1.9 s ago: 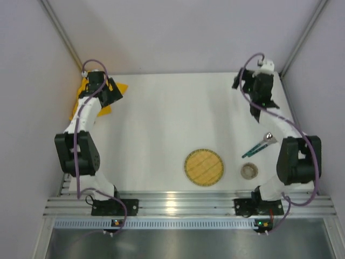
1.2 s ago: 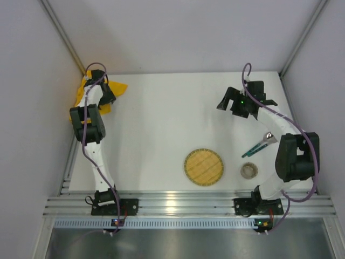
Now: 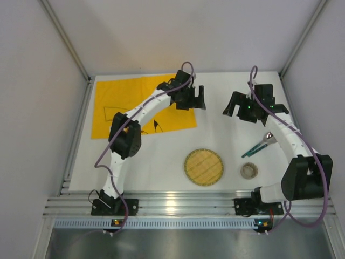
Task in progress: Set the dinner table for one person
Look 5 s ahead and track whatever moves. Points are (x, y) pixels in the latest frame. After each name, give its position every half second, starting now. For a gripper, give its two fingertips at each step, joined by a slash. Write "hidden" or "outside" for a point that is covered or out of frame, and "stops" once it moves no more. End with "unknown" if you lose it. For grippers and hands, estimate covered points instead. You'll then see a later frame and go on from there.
yellow cartoon placemat: (144, 105) (144, 105) (143, 105) (151, 110) (172, 119) (178, 124) stops
green-handled spoon: (258, 144) (258, 144) (258, 144) (258, 144) (258, 144) (258, 144) (258, 144) (257, 143) (256, 141) (253, 129) (229, 119)
robot's left gripper: (188, 109)/(204, 108) (140, 107)/(159, 103) (118, 129)/(137, 122) (118, 135)/(138, 129) (131, 132)/(149, 128) (136, 133)/(153, 129) (137, 137)/(154, 133) (137, 137)/(155, 134) (137, 137)/(154, 134) (141, 131)/(158, 129) (140, 129)/(157, 126)
robot's right gripper: (224, 113)/(240, 117) (194, 108)/(208, 112) (181, 116)/(192, 119) (193, 123)/(193, 123) (223, 139)/(223, 139) (230, 128)/(248, 133) (254, 137)/(268, 147) (252, 136)/(263, 145) (254, 139)/(258, 142) (254, 125)/(254, 125) (212, 116)/(212, 116)

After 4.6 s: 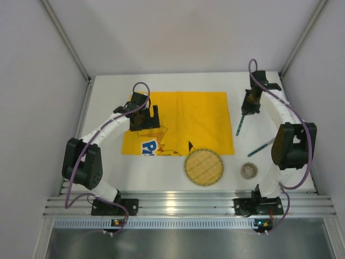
green-handled spoon: (243, 117) (223, 120) (214, 122) stops
robot's left gripper: (141, 129)/(158, 127) (138, 130)/(155, 127) (133, 136)/(150, 132) (138, 138)/(155, 135) (141, 135)/(158, 132) (143, 135)/(160, 133) (192, 114)/(208, 122) (203, 125)/(212, 133) (201, 128)/(203, 130) (161, 114)/(163, 115) (144, 128)/(147, 128)
robot's right gripper: (244, 114)/(245, 114) (212, 119)/(213, 119) (213, 118)/(228, 119) (269, 139)/(285, 152) (263, 140)/(274, 151) (260, 138)/(261, 138) (215, 108)/(216, 108) (208, 112)/(208, 113) (206, 116)/(213, 119) (206, 102)/(225, 108) (212, 110)/(230, 116)

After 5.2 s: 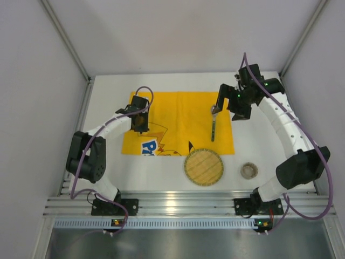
round woven plate: (204, 167) (204, 167) (204, 167) (204, 167) (205, 156) (191, 123) (177, 117) (179, 124) stops
robot's left gripper: (143, 130)/(146, 130) (142, 137)/(149, 137) (142, 126)/(149, 126) (139, 123)/(145, 123) (138, 123)/(144, 123) (139, 114)/(144, 114) (137, 115)/(142, 115) (136, 117)/(141, 116) (137, 118)/(143, 118) (142, 120)/(146, 120) (143, 121)/(147, 121)
robot's right gripper: (214, 113)/(232, 119) (219, 133)/(237, 138) (218, 159)/(235, 164) (216, 166)/(223, 168) (218, 160)/(218, 160) (205, 119)/(206, 120) (189, 114)/(190, 115) (189, 125)/(199, 129) (233, 123)/(249, 132) (250, 148)/(265, 162) (250, 161)/(260, 170)

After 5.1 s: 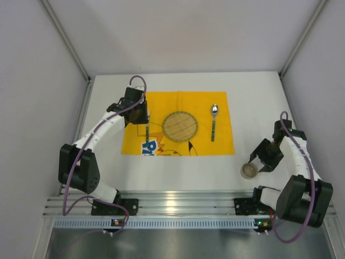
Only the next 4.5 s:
small grey-brown cup: (249, 170) (249, 170) (247, 163) (249, 119) (202, 88) (203, 96) stops
robot's left gripper: (143, 121)/(147, 121) (145, 122)/(148, 122) (145, 123)/(149, 122) (144, 121)/(148, 121) (140, 120)/(144, 119) (138, 123)/(142, 122) (131, 117)/(143, 117) (123, 132)/(140, 132) (114, 128)/(131, 127) (114, 127)/(131, 126)
robot's right gripper: (250, 163)/(259, 171) (248, 168)/(258, 176) (249, 173)/(251, 175) (257, 123)/(258, 123) (206, 94)/(206, 95) (205, 100)/(212, 103) (203, 80)/(216, 83) (214, 109)/(230, 110) (220, 115)/(237, 118) (217, 131)/(233, 133)

